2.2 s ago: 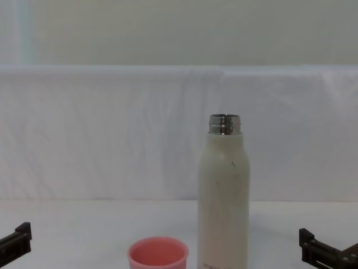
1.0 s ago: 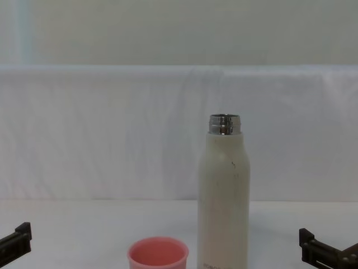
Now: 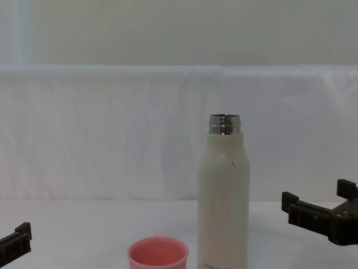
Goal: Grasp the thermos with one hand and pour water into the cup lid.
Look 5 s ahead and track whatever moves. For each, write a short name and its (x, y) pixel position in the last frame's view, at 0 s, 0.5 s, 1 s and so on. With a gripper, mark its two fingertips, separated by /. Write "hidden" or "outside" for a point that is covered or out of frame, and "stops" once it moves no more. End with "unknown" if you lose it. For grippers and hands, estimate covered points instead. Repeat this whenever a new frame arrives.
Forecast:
robot's right gripper: (282, 193)/(335, 183) (258, 195)/(309, 185) (248, 199)/(299, 189) (245, 197)/(296, 186) (236, 194)/(284, 187) (224, 189)/(270, 185) (209, 188)/(254, 182) (206, 186)/(251, 179) (201, 184)/(246, 177) (195, 181)/(239, 174) (196, 181)/(239, 174)

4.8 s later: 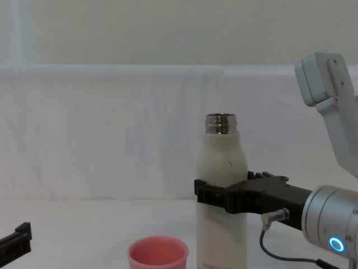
white thermos: (222, 198) (222, 198) (222, 198) (221, 197) (221, 196) (234, 188) (247, 179) (254, 184) (261, 193) (265, 200) (259, 204)
robot's right gripper: (195, 181)/(239, 174) (197, 181)/(239, 174) (197, 181)/(239, 174) (197, 180)/(239, 174) (197, 179)/(238, 172) (202, 165)/(244, 156) (216, 163)/(258, 142) (222, 177)/(261, 144) (230, 201)/(262, 156) (233, 209)/(262, 161) (228, 218)/(252, 166)

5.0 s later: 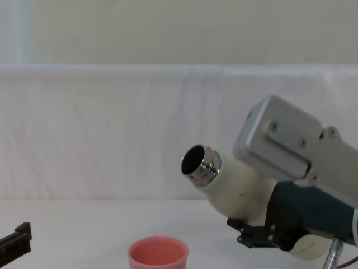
white thermos: (259, 204) (260, 211) (256, 212) (253, 213) (248, 214) (244, 212) (246, 211) (246, 208) (245, 208) stops
robot's right gripper: (228, 218)/(252, 166) (231, 229)/(251, 174) (228, 232)/(244, 176) (227, 234)/(240, 178) (227, 235)/(238, 179) (222, 236)/(230, 179) (224, 234)/(230, 178) (226, 230)/(231, 175) (225, 231)/(229, 176) (224, 233)/(226, 178) (224, 232)/(225, 177)

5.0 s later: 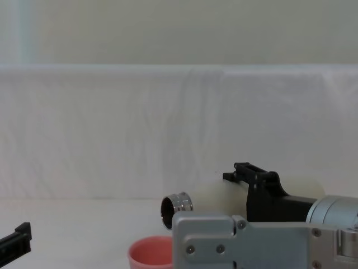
white thermos: (243, 207) (242, 205) (242, 204) (243, 204) (243, 205) (243, 202) (242, 199) (261, 184) (278, 170) (286, 161) (286, 165)
robot's right gripper: (224, 232)/(225, 177) (223, 231)/(223, 176) (224, 230)/(223, 175) (224, 231)/(224, 175) (224, 230)/(224, 175) (224, 229)/(223, 174) (221, 224)/(225, 168) (235, 200)/(251, 143) (247, 181)/(276, 131) (254, 160)/(294, 123) (256, 154)/(301, 131)

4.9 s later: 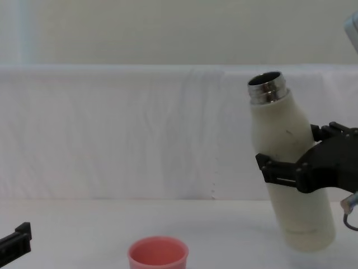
white thermos: (290, 165) (270, 166) (250, 172) (238, 180) (237, 188) (238, 193) (236, 196) (236, 198) stops
robot's right gripper: (259, 155)/(303, 130) (243, 149)/(287, 133) (223, 149)/(266, 141) (215, 155)/(257, 150) (213, 166)/(255, 163) (215, 172)/(257, 168) (213, 176)/(255, 171) (213, 182)/(256, 177) (212, 181)/(255, 176) (212, 181)/(256, 175) (214, 180)/(259, 174)

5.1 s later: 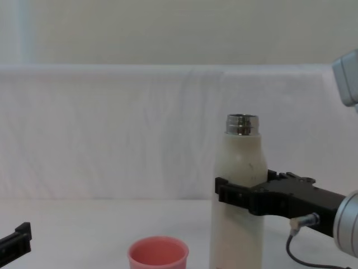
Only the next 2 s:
robot's right gripper: (217, 179)/(262, 173) (228, 181)/(274, 174) (242, 179)/(289, 172) (249, 219)/(298, 206) (230, 236)/(277, 223)

